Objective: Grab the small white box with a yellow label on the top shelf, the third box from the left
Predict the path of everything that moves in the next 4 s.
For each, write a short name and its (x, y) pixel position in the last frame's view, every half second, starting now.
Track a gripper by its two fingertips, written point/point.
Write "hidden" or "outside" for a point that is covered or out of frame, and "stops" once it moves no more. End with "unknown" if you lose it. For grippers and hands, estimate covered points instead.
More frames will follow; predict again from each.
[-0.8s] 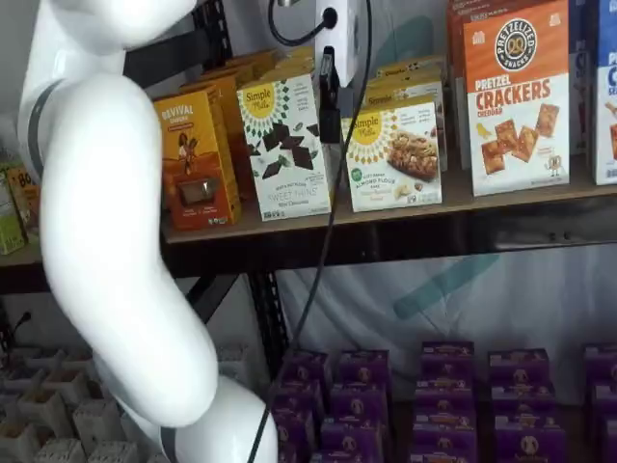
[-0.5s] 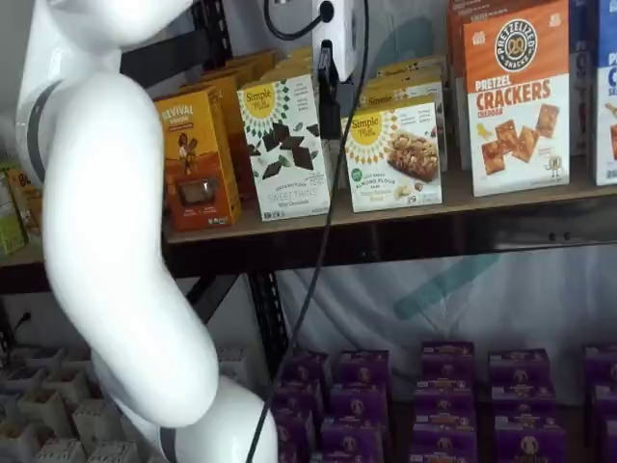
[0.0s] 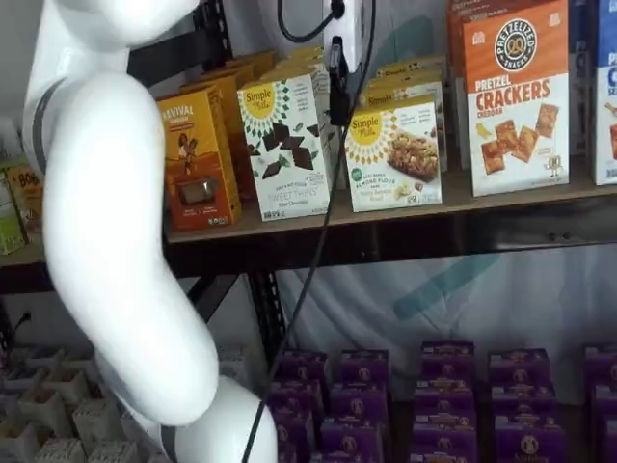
small white and yellow almond flour bar box: (392, 155) (392, 155) (392, 155) (392, 155) (392, 155) (392, 155) (391, 156) (389, 157) (378, 162)
gripper: (339, 123)/(351, 93) (358, 133)/(367, 104) (368, 145)/(376, 122) (370, 150)/(377, 128) (371, 151)/(377, 134) (372, 150)/(377, 135) (372, 149)/(376, 137) (371, 149)/(374, 141) (355, 151)/(359, 144)

